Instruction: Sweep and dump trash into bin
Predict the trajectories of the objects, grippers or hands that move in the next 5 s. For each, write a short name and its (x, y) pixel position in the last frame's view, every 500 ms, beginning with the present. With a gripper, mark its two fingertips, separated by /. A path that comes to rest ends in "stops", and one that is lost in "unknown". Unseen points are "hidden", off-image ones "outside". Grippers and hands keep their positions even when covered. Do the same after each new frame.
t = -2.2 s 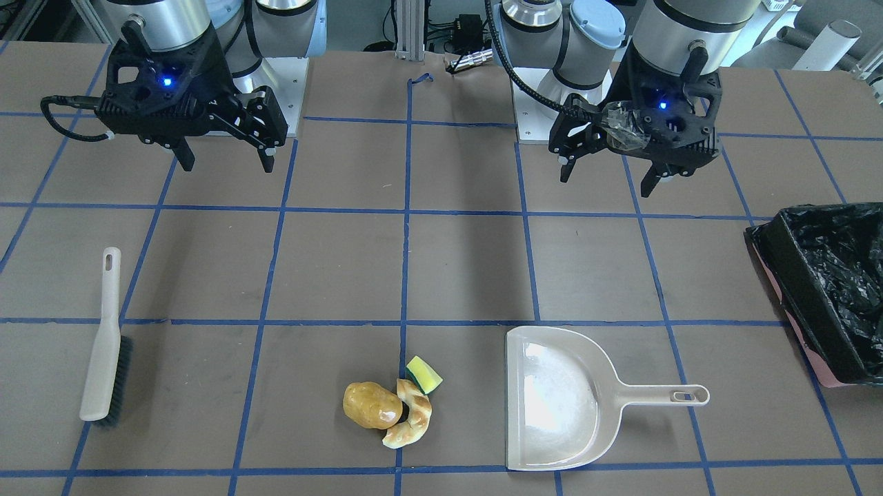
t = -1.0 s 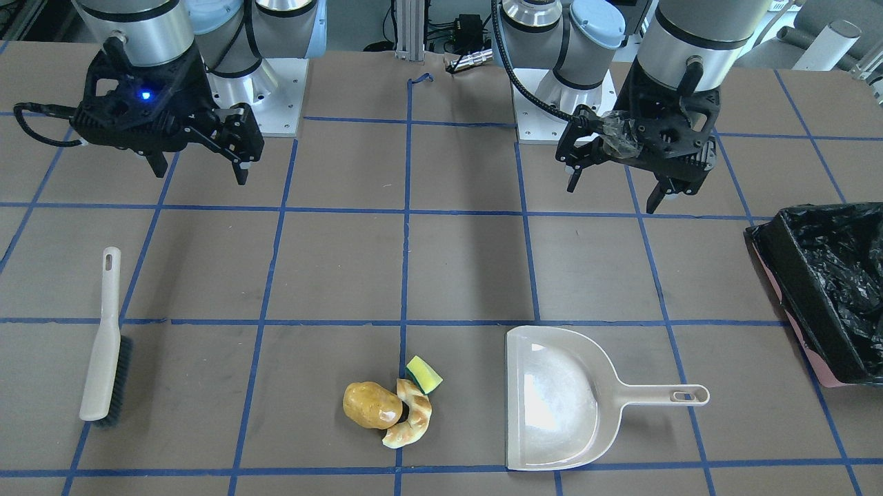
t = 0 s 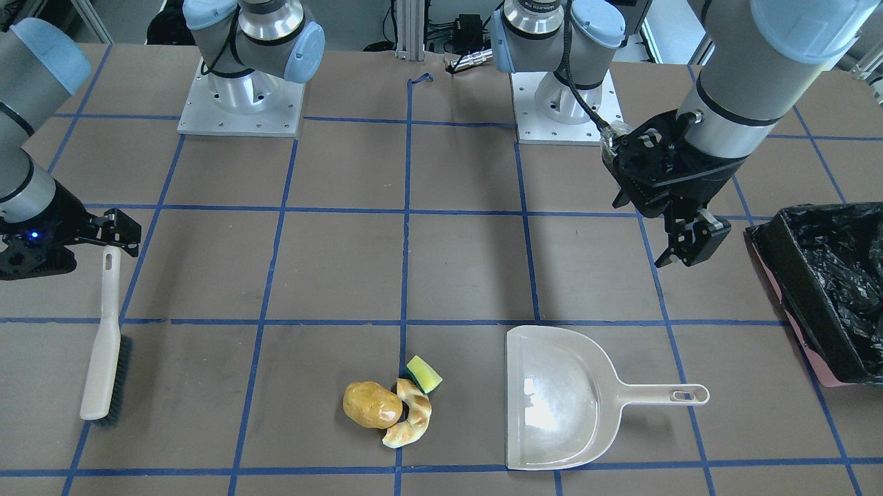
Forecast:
white hand brush: (105, 343) (105, 343) (104, 343) (99, 345) (98, 346) (123, 347) (149, 348) (198, 356) (258, 367) (318, 378) (330, 380)
white dustpan: (579, 397) (579, 397) (579, 397) (579, 397) (579, 397) (579, 397) (579, 397) (576, 399) (572, 402) (567, 405) (562, 406)
robot's left gripper: (657, 265)/(618, 212) (673, 316)/(651, 260) (688, 369)/(668, 312) (678, 379)/(662, 324) (684, 405)/(670, 347) (679, 422)/(666, 365) (669, 421)/(658, 366) (658, 415)/(651, 379) (649, 409)/(645, 390) (644, 411)/(640, 391) (636, 412)/(632, 392)
robot's right gripper: (136, 253)/(75, 260) (139, 271)/(85, 282) (139, 269)/(95, 278) (122, 270)/(106, 273) (103, 265)/(86, 267) (116, 258)/(98, 259) (168, 259)/(150, 258) (235, 264)/(218, 261) (313, 287)/(297, 284) (351, 284)/(336, 281) (361, 286)/(346, 283)

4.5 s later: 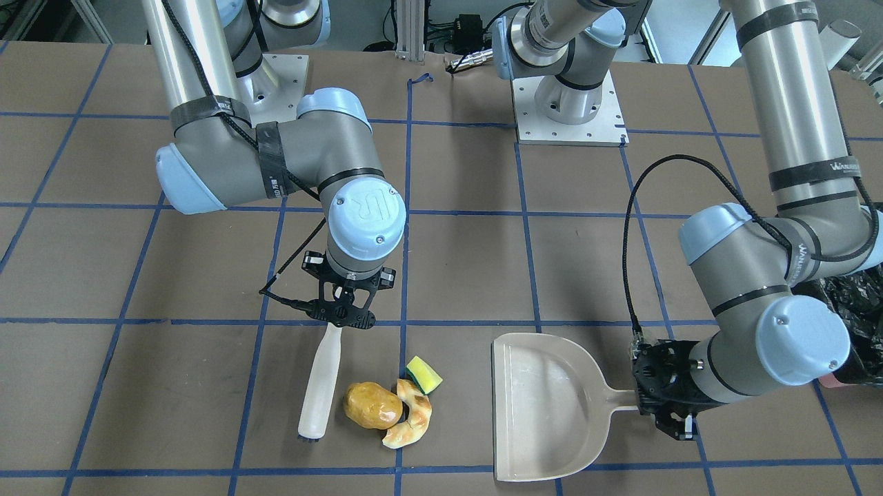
white hand brush: (323, 379) (330, 380) (349, 380) (380, 377) (414, 375) (448, 374) (482, 372) (500, 370) (516, 368) (499, 362) (428, 359)
yellow-brown potato: (371, 405) (371, 405) (386, 407) (413, 407) (449, 407) (489, 408) (528, 409) (537, 416) (544, 423) (542, 421) (559, 419)
curved croissant: (410, 415) (410, 415) (417, 418) (436, 425) (461, 435) (486, 447) (512, 458) (517, 458) (521, 457) (521, 454) (539, 453)
yellow and green sponge: (424, 373) (424, 373) (424, 372) (431, 371) (450, 371) (474, 372) (498, 373) (518, 377) (538, 382) (528, 382) (540, 382)
robot's right gripper: (353, 284)/(338, 281) (361, 286)/(346, 283) (374, 287)/(359, 284) (398, 285)/(383, 283) (427, 291)/(413, 289) (460, 288)/(445, 287) (496, 289)/(482, 288) (527, 285)/(512, 283) (539, 284)/(523, 282) (521, 277)/(506, 274) (476, 278)/(460, 277)

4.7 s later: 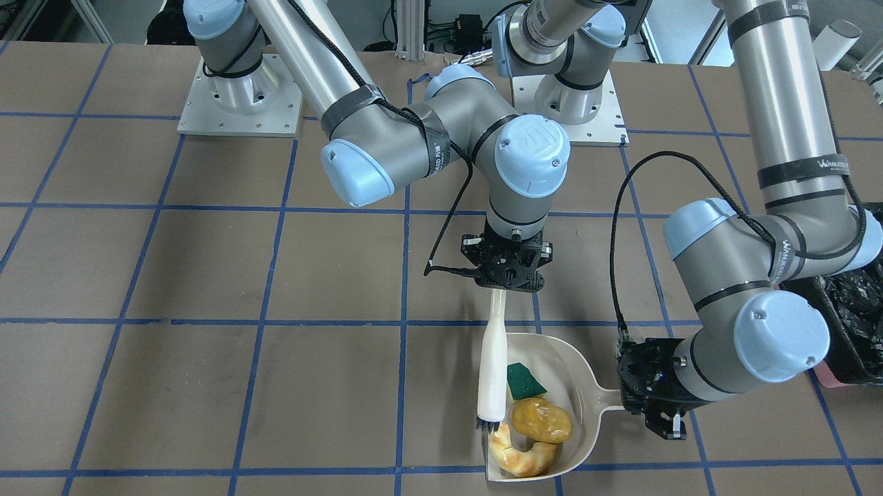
white hand brush: (493, 360) (393, 359) (293, 358) (211, 358) (144, 357) (80, 357) (86, 359) (92, 362) (95, 364) stops
white dustpan: (560, 405) (585, 405) (609, 404) (669, 372) (762, 310) (850, 252) (859, 249) (867, 246) (873, 245) (871, 252) (863, 259)
yellow-brown potato: (541, 420) (569, 419) (597, 418) (664, 385) (766, 324) (864, 266) hidden hidden hidden (813, 260) hidden
curved croissant: (520, 453) (549, 453) (577, 453) (644, 419) (745, 352) (842, 289) hidden hidden (877, 271) (853, 315) hidden
yellow and green sponge: (524, 382) (548, 382) (571, 382) (635, 351) (737, 293) (833, 237) hidden hidden hidden (831, 262) hidden
robot's left gripper: (634, 411)/(630, 390) (634, 411)/(630, 391) (666, 411)/(661, 391) (757, 386)/(751, 366) (860, 327)/(852, 308) outside outside outside outside outside outside
robot's right gripper: (507, 273)/(492, 272) (455, 286)/(440, 284) (355, 282)/(339, 279) (215, 268)/(199, 266) (122, 260)/(105, 259) (113, 270)/(96, 270) (118, 276)/(101, 276) (121, 280)/(104, 281) (121, 282)/(104, 282) (124, 283)/(108, 283) (131, 282)/(92, 283)

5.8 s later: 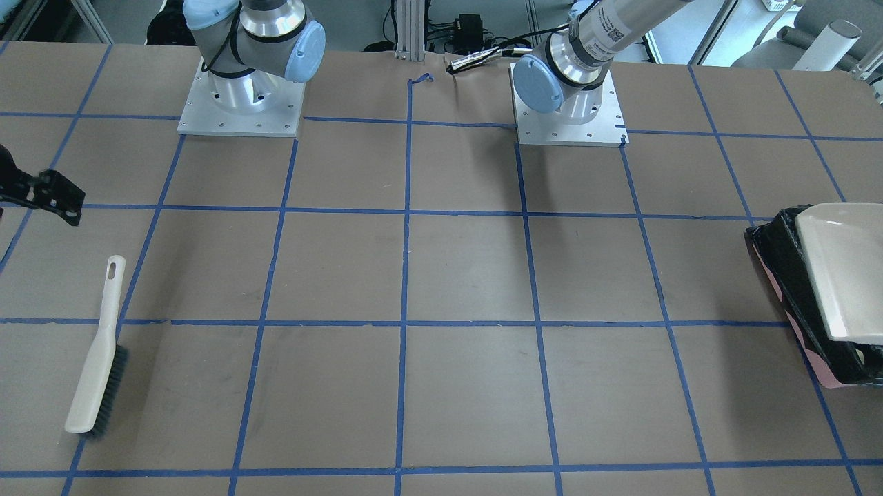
white dustpan: (850, 271) (762, 337) (679, 397) (641, 397) (603, 397) (578, 397) stops
robot's left gripper: outside outside (772, 411)/(766, 388) (684, 419)/(679, 397) (657, 406)/(653, 386) (655, 406)/(651, 384) (655, 412)/(649, 380) (648, 382)/(636, 348) (603, 312)/(575, 276) (605, 223)/(560, 194) (623, 172)/(573, 155)
robot's right gripper: (77, 222)/(5, 219) (98, 148)/(19, 139) (211, 145)/(132, 141) (230, 175)/(153, 174) (237, 197)/(162, 197) stops

